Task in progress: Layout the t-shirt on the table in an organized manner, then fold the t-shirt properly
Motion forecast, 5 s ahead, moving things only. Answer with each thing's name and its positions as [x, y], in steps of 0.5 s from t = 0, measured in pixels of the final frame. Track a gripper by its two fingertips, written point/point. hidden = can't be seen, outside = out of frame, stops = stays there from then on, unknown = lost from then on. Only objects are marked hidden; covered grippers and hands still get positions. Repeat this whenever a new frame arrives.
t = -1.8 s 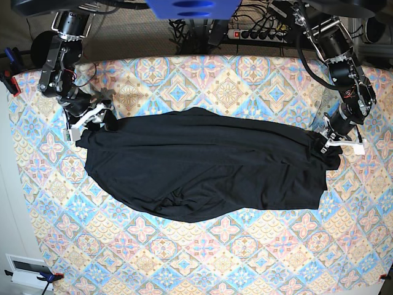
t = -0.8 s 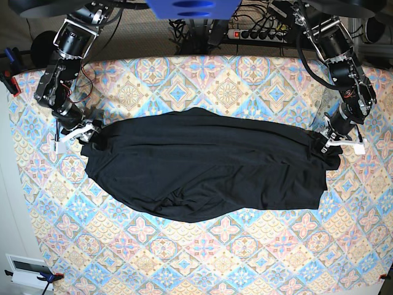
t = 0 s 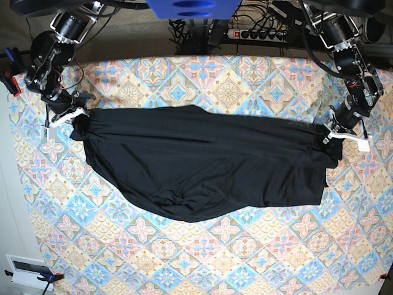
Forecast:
black long-sleeved t-shirt: [204, 158] [208, 136] [208, 131] [209, 127] stops
robot's left gripper: [323, 149]/[322, 150] [337, 116]/[336, 117] [338, 94]/[337, 95] [349, 88]/[343, 93] [322, 120]/[316, 124] [294, 128]/[282, 125] [263, 127]/[252, 122] [297, 120]/[286, 113] [323, 122]/[312, 116] [326, 118]/[315, 110] [318, 109]/[308, 100]
robot's right gripper: [87, 126]/[86, 126] [87, 104]/[86, 104] [89, 97]/[87, 97] [84, 95]/[83, 95] stops

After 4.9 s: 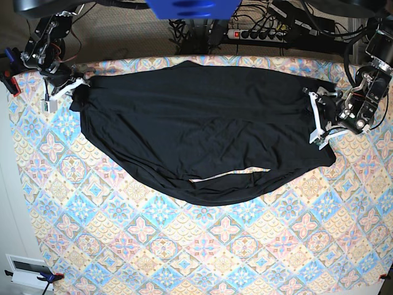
robot's left gripper: [321, 111]/[311, 103] [311, 113]/[301, 104] [321, 133]/[320, 132] [326, 118]/[326, 118] [332, 116]/[331, 115] [323, 113]/[322, 112] [324, 120]/[323, 120] [324, 120]/[323, 120] [323, 122]/[322, 122] [330, 133]/[329, 133] [321, 138]/[319, 138]
robot's right gripper: [86, 95]/[84, 95] [86, 96]/[84, 95] [86, 95]/[84, 95] [86, 103]/[84, 103] [90, 113]/[88, 112] [90, 113]/[88, 113] [79, 103]/[77, 102] [81, 99]/[75, 97] [70, 93]/[64, 92] [66, 99]/[58, 97] [106, 94]/[97, 98]

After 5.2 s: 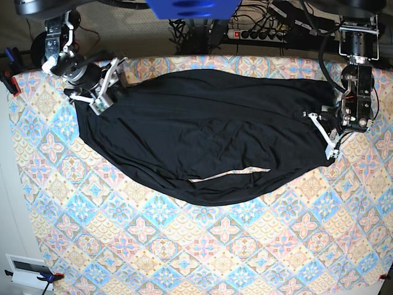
robot's left gripper: [321, 126]/[320, 126] [326, 124]/[325, 124] [320, 122]/[318, 122] [320, 123]/[319, 123] [321, 124]/[320, 124] [321, 118]/[320, 118] [321, 119]/[320, 119] [327, 121]/[326, 121] [329, 124]/[328, 124] [323, 136]/[322, 136] [330, 125]/[328, 125]
robot's right gripper: [124, 89]/[115, 95] [157, 74]/[152, 84] [169, 69]/[163, 85] [169, 84]/[166, 95] [167, 89]/[166, 91] [165, 99]/[164, 101] [159, 112]/[159, 114] [165, 94]/[164, 97] [166, 89]/[163, 97] [159, 95]/[155, 104] [129, 95]/[124, 102]

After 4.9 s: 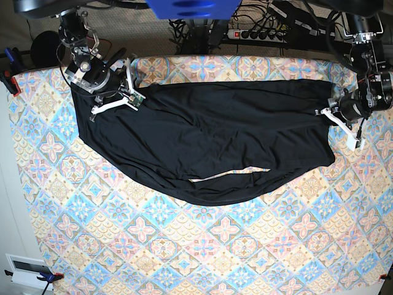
robot's left gripper: [325, 123]/[324, 123] [329, 126]/[327, 126] [332, 125]/[321, 126] [334, 125]/[319, 126] [334, 125]/[319, 126] [333, 125]/[319, 126] [340, 122]/[326, 122] [340, 122]/[326, 122] [336, 118]/[323, 119] [323, 110]/[314, 110] [331, 109]/[329, 110]
robot's right gripper: [130, 95]/[124, 103] [109, 103]/[100, 113] [100, 87]/[90, 99] [95, 78]/[86, 90] [61, 94]/[61, 94] [63, 111]/[62, 111] [86, 116]/[83, 120] [70, 115]/[65, 121] [86, 119]/[81, 125] [98, 116]/[92, 121] [101, 116]/[95, 121]

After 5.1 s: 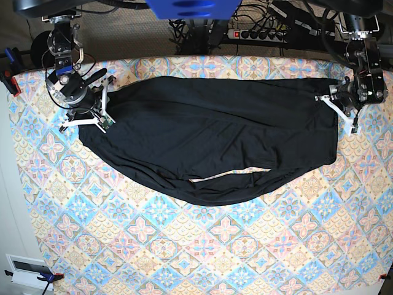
robot's left gripper: [329, 105]/[328, 105] [331, 104]/[329, 104] [344, 101]/[325, 101] [364, 131]/[345, 137] [351, 143]/[333, 152] [344, 145]/[326, 153] [326, 146]/[319, 148] [311, 156]/[310, 157] [318, 156]/[317, 157] [324, 150]/[323, 150] [324, 151]/[324, 151]
robot's right gripper: [101, 116]/[95, 122] [105, 115]/[99, 121] [105, 115]/[99, 121] [105, 115]/[99, 121] [104, 115]/[98, 121] [105, 115]/[99, 121] [104, 115]/[98, 121] [104, 120]/[98, 126] [97, 150]/[91, 155] [113, 159]/[104, 168] [112, 155]/[104, 162]

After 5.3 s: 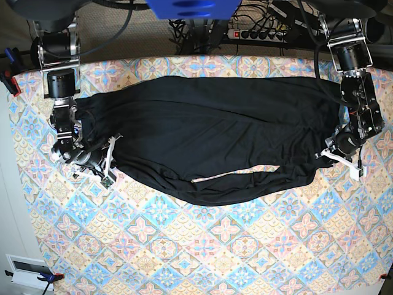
black long-sleeved t-shirt: [212, 135] [212, 135] [215, 130] [220, 124] [220, 121] stops
robot's left gripper: [325, 161]/[324, 162] [324, 156]/[323, 156] [334, 154]/[333, 154] [348, 146]/[347, 146] [349, 127]/[348, 127] [334, 120]/[333, 120] [342, 117]/[330, 123] [347, 156]/[336, 164] [314, 165]/[302, 171] [296, 166]/[295, 166] [329, 172]/[328, 173]
robot's right gripper: [114, 158]/[114, 158] [113, 158]/[112, 158] [96, 149]/[96, 149] [79, 135]/[79, 135] [81, 121]/[81, 121] [84, 107]/[83, 108] [88, 120]/[82, 125] [88, 129]/[82, 134] [92, 128]/[86, 133] [92, 134]/[86, 139] [92, 133]/[86, 138]

